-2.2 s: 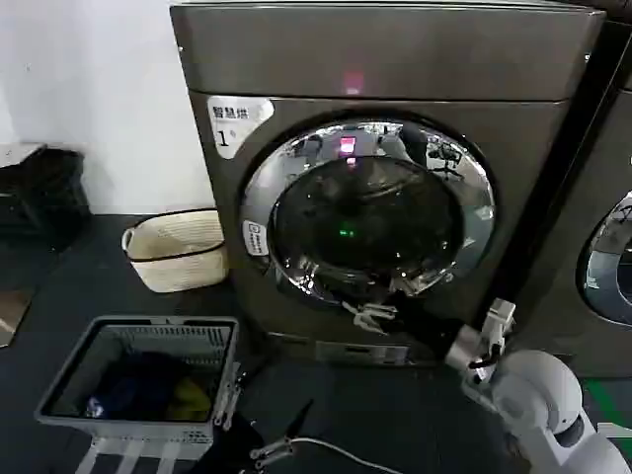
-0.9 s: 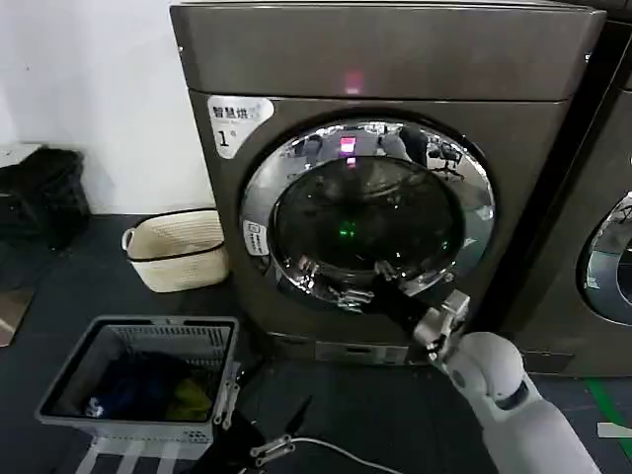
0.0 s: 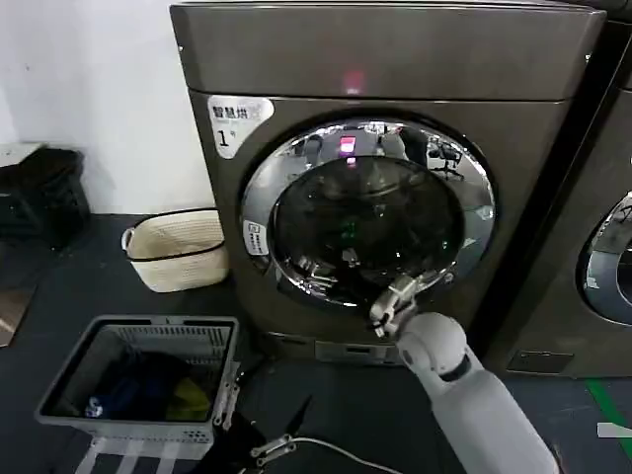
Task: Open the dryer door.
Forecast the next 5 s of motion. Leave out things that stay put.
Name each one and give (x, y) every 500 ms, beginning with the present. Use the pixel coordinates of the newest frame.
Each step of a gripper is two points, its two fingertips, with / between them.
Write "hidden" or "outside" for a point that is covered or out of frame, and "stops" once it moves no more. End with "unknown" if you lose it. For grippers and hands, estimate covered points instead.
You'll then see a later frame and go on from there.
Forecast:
round chrome and glass dryer door: (367, 214) (367, 214) (371, 213) (374, 212) (367, 214) (367, 217) (366, 226) (366, 239) (368, 254) (376, 273) (385, 286)
left gripper: (267, 357)/(312, 395) (267, 356)/(311, 395) (267, 356)/(311, 395) (266, 355)/(310, 393) (263, 355)/(307, 393) (255, 354)/(304, 388) (243, 350)/(289, 383) (192, 327)/(240, 355) (145, 302)/(196, 326) (156, 286)/(200, 313) (196, 265)/(232, 301)
right gripper: (285, 268)/(323, 240) (265, 260)/(301, 234) (253, 256)/(292, 230) (247, 253)/(283, 228) (244, 258)/(276, 233) (238, 272)/(271, 241) (238, 292)/(267, 253) (251, 327)/(268, 276) (273, 365)/(273, 302) (316, 404)/(295, 332) (374, 399)/(359, 330)

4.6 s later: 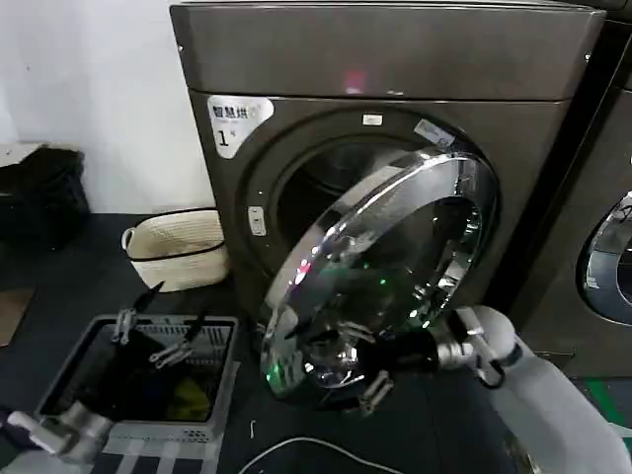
round chrome and glass dryer door: (379, 276) (386, 288) (397, 300) (409, 313) (470, 330) (530, 339) (571, 327) (586, 311) (589, 295) (587, 289) (588, 289)
left gripper: (164, 281)/(208, 307) (204, 261)/(238, 299) (253, 254)/(281, 293) (330, 277)/(361, 330) (390, 278)/(421, 333) (450, 284)/(476, 342) (501, 292)/(525, 351) (527, 289)/(550, 348) (532, 295)/(555, 348) (525, 301)/(550, 357) (446, 312)/(466, 369)
right gripper: (328, 409)/(299, 337) (386, 396)/(374, 329) (492, 361)/(515, 310) outside outside outside outside outside outside outside outside

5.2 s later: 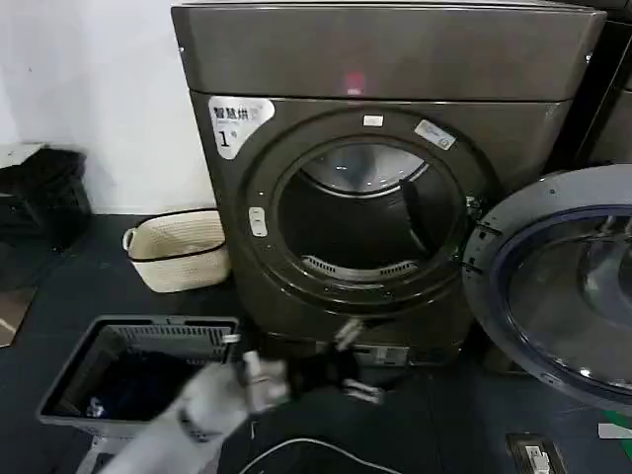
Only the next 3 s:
left gripper: (397, 319)/(413, 373) (299, 341)/(300, 386) (200, 363)/(188, 399) (156, 374)/(142, 404) (158, 371)/(143, 399) (159, 368)/(147, 393) (161, 366)/(149, 389)

